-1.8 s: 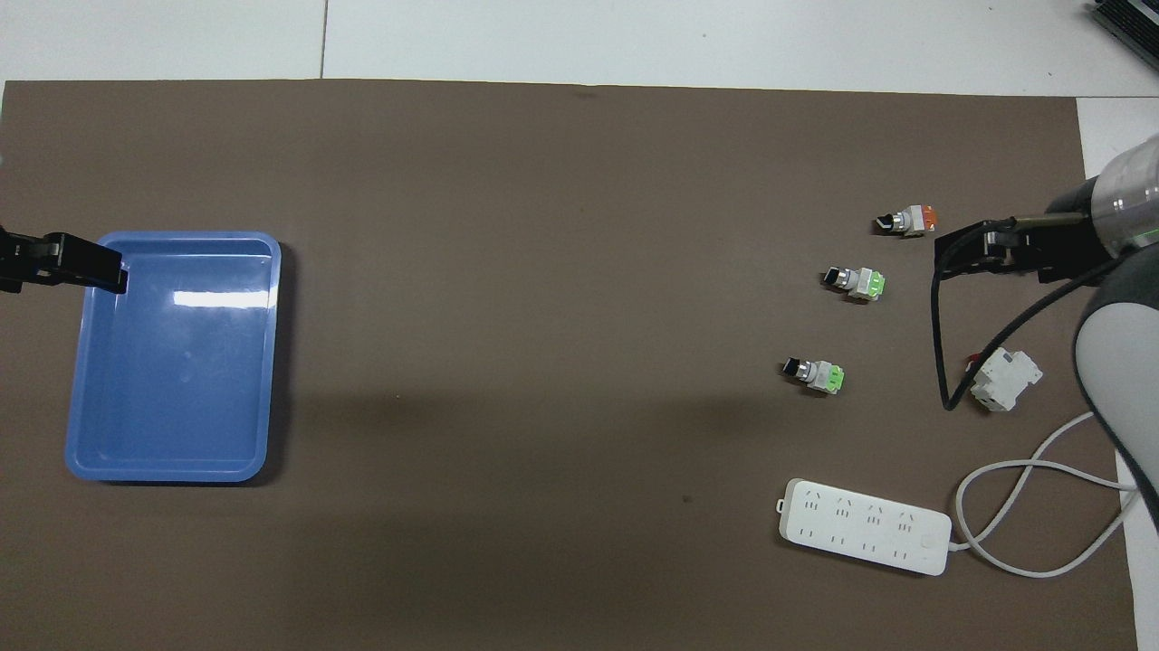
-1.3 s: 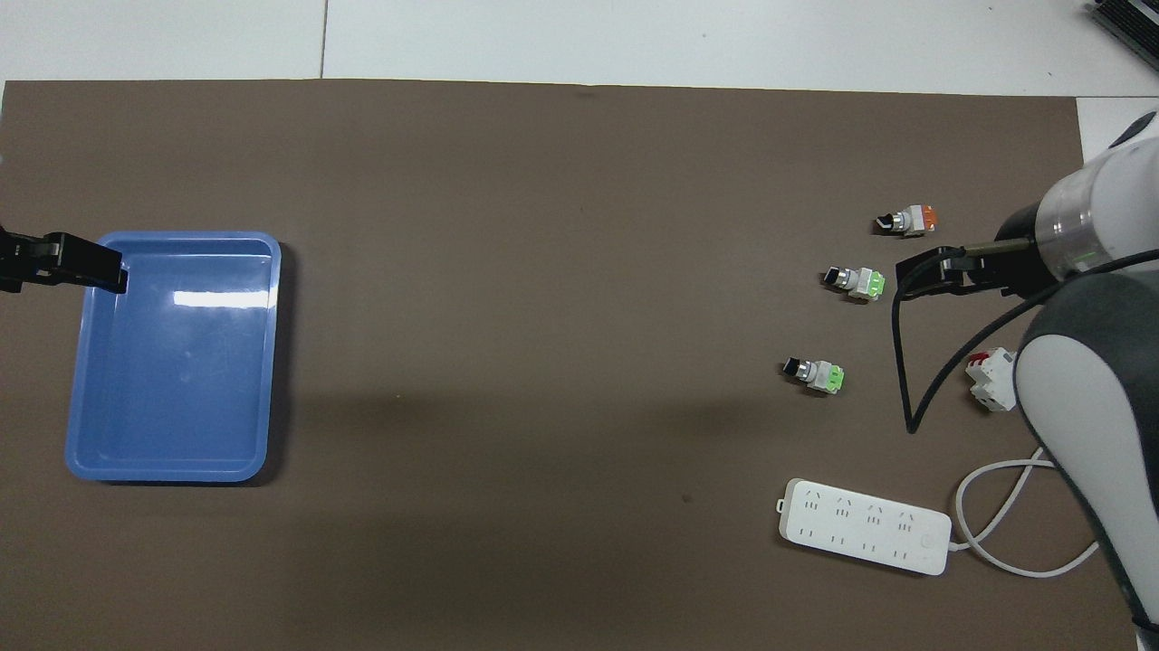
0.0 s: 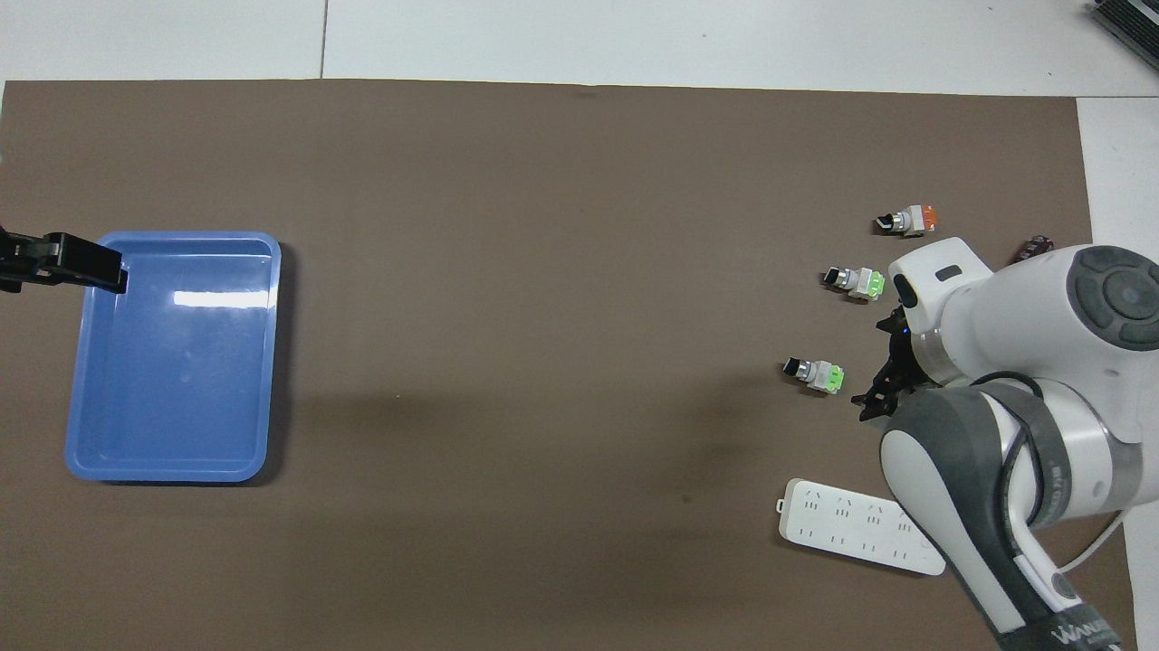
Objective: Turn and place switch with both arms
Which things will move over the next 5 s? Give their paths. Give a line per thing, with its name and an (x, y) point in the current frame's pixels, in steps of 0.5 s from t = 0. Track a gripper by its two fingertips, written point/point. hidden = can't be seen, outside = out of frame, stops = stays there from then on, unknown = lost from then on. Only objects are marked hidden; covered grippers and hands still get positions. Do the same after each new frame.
green and white selector switch: (815, 374) (815, 374) (815, 374) (815, 374) (815, 375) (812, 381) (807, 381) (789, 363) (716, 336) (655, 328) (628, 326)
robot's left gripper: (119, 284)/(20, 284) (119, 284)/(20, 284) (119, 284)/(20, 284) (119, 284)/(20, 284) (119, 284)/(20, 284) (124, 284)/(26, 283) (114, 282)/(15, 282) (117, 274)/(18, 275) (153, 276)/(74, 290) (247, 284)/(196, 321) (391, 258)/(357, 314)
robot's right gripper: (882, 330)/(859, 398) (850, 350)/(839, 416) (829, 350)/(822, 412) (823, 355)/(818, 416) (821, 360)/(817, 412) (818, 369)/(816, 401) (810, 369)/(808, 395) (783, 338)/(780, 365) (722, 314)/(719, 343) (664, 315)/(660, 345) (632, 314)/(626, 344)

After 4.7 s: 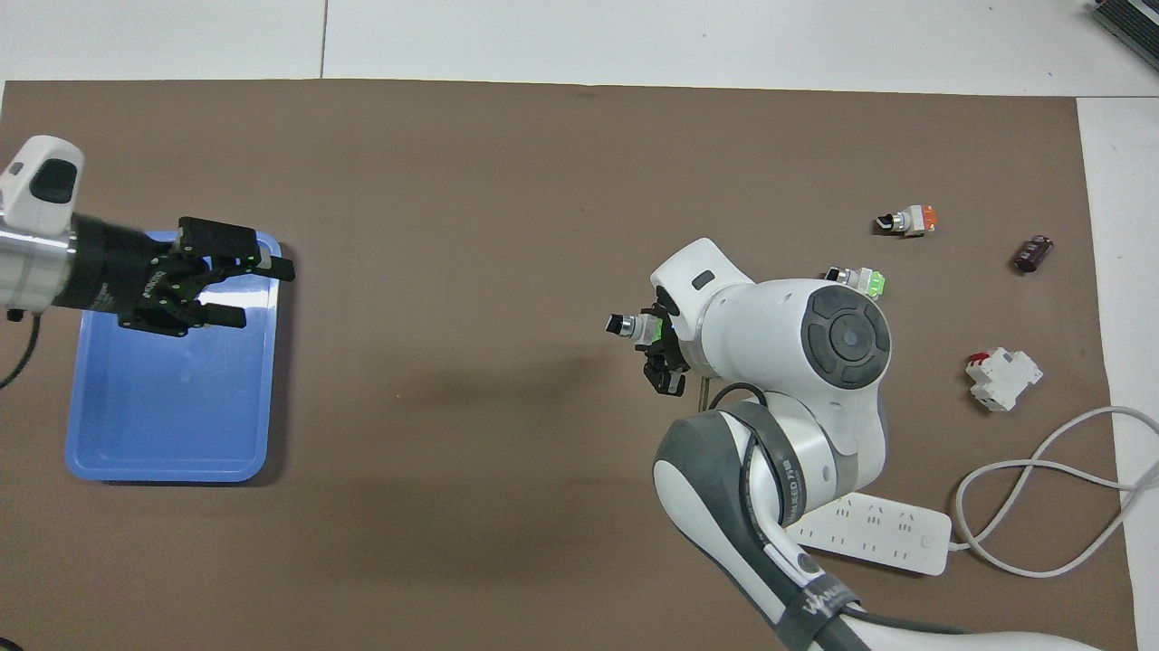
green and white selector switch: (637, 327) (622, 327) (603, 334) (585, 342) (562, 351) (558, 355) stops
robot's left gripper: (290, 273)/(245, 317) (415, 253)/(388, 312) (447, 246)/(444, 306) (483, 290)/(487, 336) (499, 335)/(503, 378) (487, 317)/(488, 359) (440, 294)/(436, 335) (450, 294)/(430, 326) (473, 294)/(441, 307) (483, 278)/(422, 288) (472, 299)/(431, 282)
robot's right gripper: (648, 314)/(643, 344) (626, 317)/(619, 348) (608, 324)/(601, 355) (573, 334)/(565, 366) (571, 338)/(564, 371) (564, 340)/(558, 376) stops

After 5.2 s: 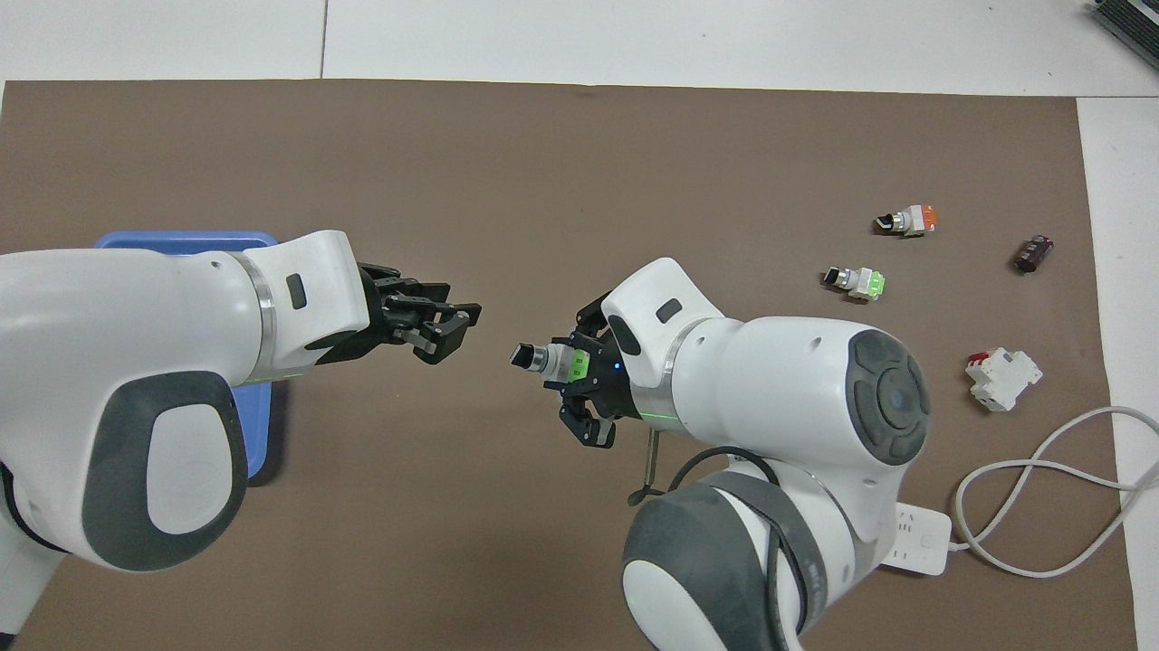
robot's left gripper: (473, 311)/(445, 293) (484, 344)/(465, 326) (505, 360)/(489, 343) (515, 353)/(498, 335) (522, 353)/(505, 335) (529, 360)/(508, 336) (533, 363)/(510, 337) (533, 361)/(523, 348) stops

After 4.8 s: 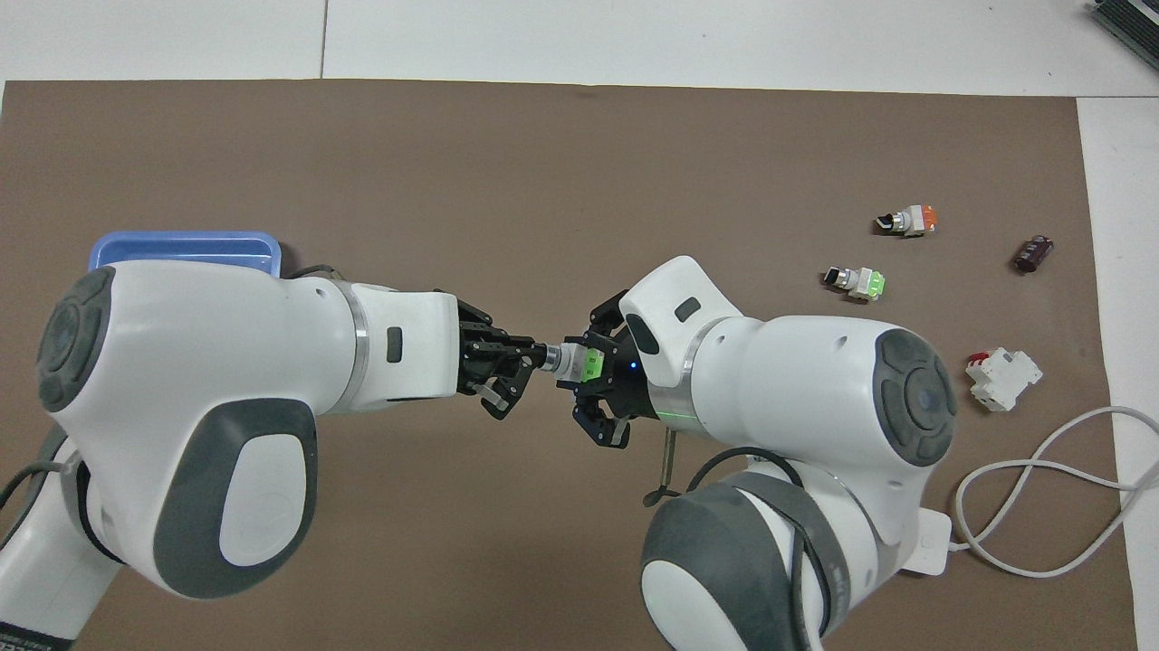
green and white selector switch: (565, 360) (570, 360) (576, 358) (576, 358) (576, 358) (577, 357) (588, 349) stops
robot's left gripper: (535, 356)/(528, 348) (540, 354)/(533, 346) (542, 351)/(535, 344) (542, 350)/(535, 344) (542, 349)/(535, 345) (546, 344)/(537, 345) (556, 334)/(548, 339) (556, 334)/(550, 342) stops
robot's right gripper: (572, 343)/(565, 380) (579, 341)/(571, 379) (582, 339)/(573, 378) (582, 339)/(573, 378) (582, 339)/(574, 378) (585, 336)/(577, 376) (593, 331)/(584, 371) stops

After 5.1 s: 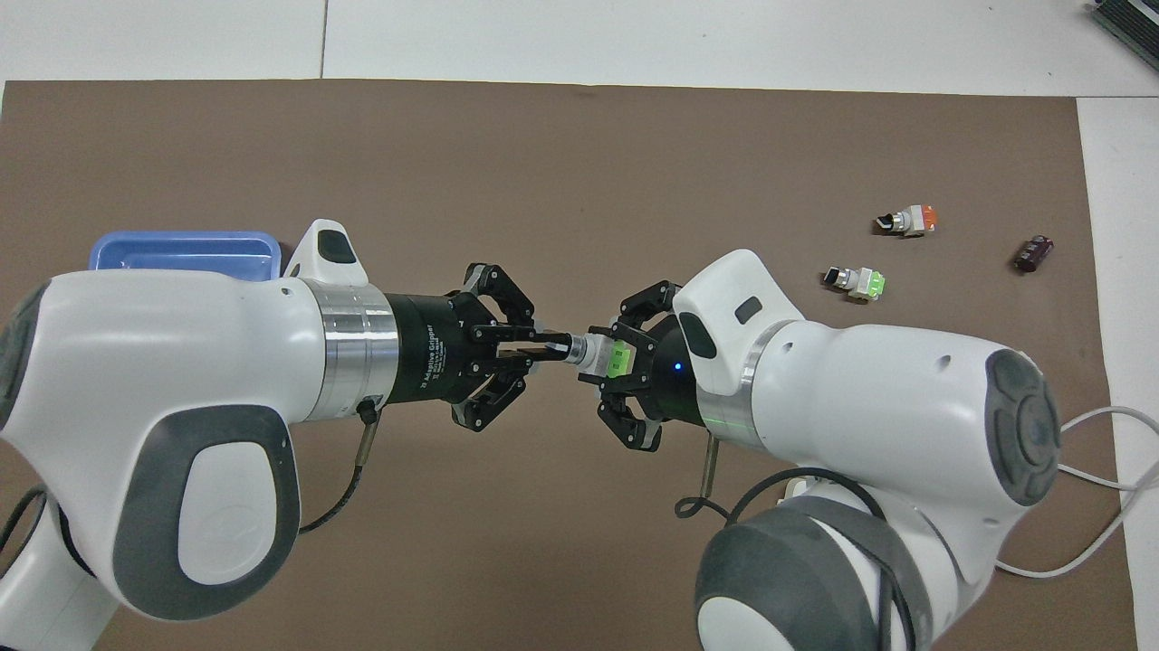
green and white selector switch: (589, 351) (592, 351) (571, 338) (336, 303) (198, 307) (164, 319) (153, 326) (151, 334) stops
robot's left gripper: (555, 337)/(554, 348) (570, 341)/(569, 352) (519, 317)/(517, 328) (299, 277)/(295, 285) (153, 301)/(145, 306) (129, 315)/(121, 318) (136, 323)/(128, 325) (123, 328)/(105, 332) (123, 317)/(93, 324) (62, 295)/(27, 301) (74, 309)/(27, 310)
robot's right gripper: (596, 334)/(587, 374) (578, 324)/(559, 421) (579, 324)/(560, 421) (614, 309)/(592, 403) (684, 282)/(654, 370) (738, 259)/(701, 342) (816, 246)/(757, 313) (944, 202)/(855, 225) (1041, 271)/(946, 259) (1065, 292)/(967, 279) (1069, 292)/(969, 280)

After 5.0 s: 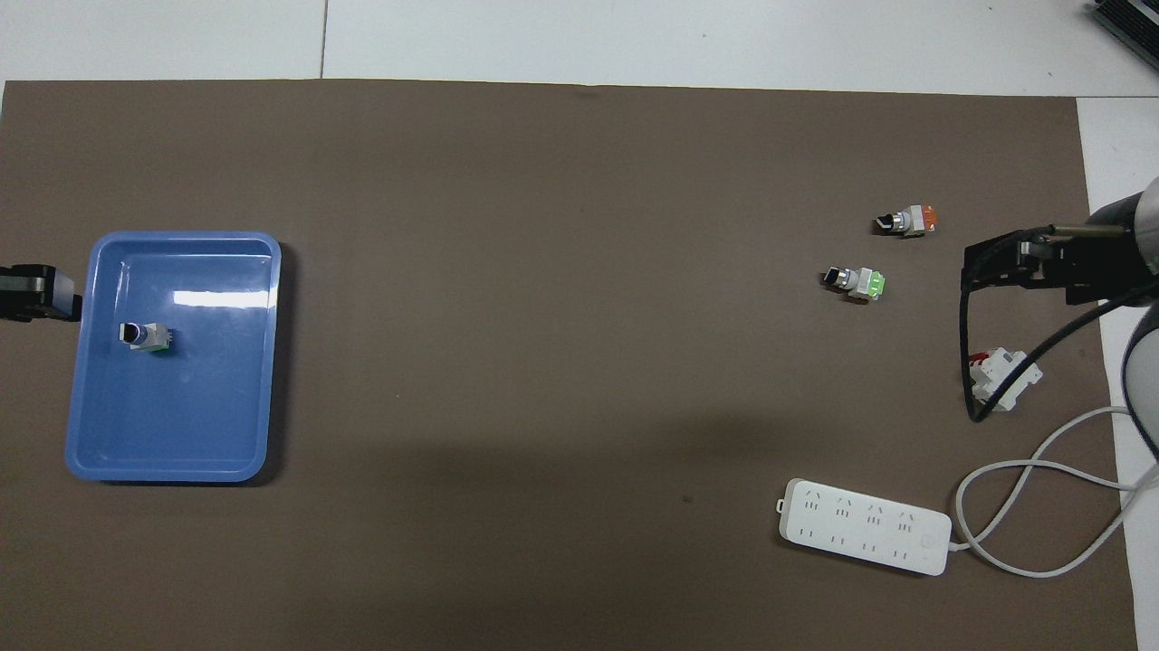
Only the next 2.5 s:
robot's left gripper: (75, 310)/(28, 310) (73, 310)/(25, 310) (53, 313)/(6, 315) (53, 265)/outside (101, 275)/outside (101, 285)/outside

